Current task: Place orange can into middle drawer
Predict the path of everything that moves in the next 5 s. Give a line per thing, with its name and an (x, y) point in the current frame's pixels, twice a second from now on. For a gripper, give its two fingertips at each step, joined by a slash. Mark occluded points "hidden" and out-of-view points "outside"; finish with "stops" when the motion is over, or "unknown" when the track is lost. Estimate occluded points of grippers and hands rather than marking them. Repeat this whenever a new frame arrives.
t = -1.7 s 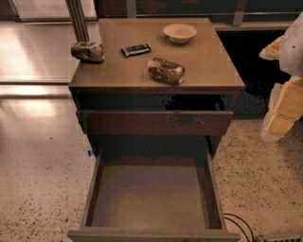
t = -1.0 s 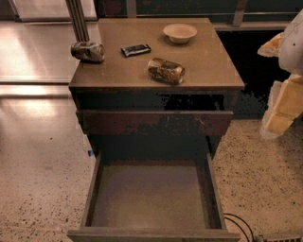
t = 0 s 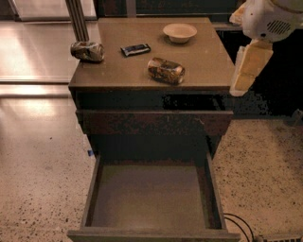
robot gripper: (236, 94)/(230, 20) (230, 85)/(227, 19) (227, 82)/(225, 18) (213, 81)/(210, 19) (197, 83)/(197, 24) (182, 87)/(184, 31) (173, 90)/(176, 36) (166, 90)/(171, 39) (160, 85)/(167, 38) (160, 85)/(169, 40) (160, 87)/(170, 45)

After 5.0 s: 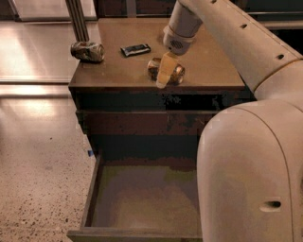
orange can: (166, 71) (166, 71) (165, 72) (163, 73) (164, 73) (165, 73) (167, 74) (162, 97) (161, 105) (161, 114) (162, 134)
robot gripper: (160, 87)/(170, 45) (158, 91)/(169, 51) (156, 91)/(166, 58) (154, 89)/(163, 65) (154, 87)/(163, 65) (154, 86)/(164, 63) (154, 88)/(165, 62) (150, 110)/(158, 83) (150, 119)/(157, 91) (150, 127)/(157, 99) (152, 147)/(157, 120)

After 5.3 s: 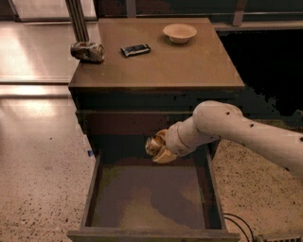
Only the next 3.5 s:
orange can: (163, 149) (165, 155) (163, 163) (162, 178) (160, 189) (160, 192) stops
robot gripper: (153, 160)/(158, 135) (155, 167)/(160, 142) (155, 173)/(159, 150) (153, 188)/(158, 166) (152, 199)/(157, 178) (152, 202)/(157, 182) (151, 203)/(157, 183) (151, 205)/(157, 183)

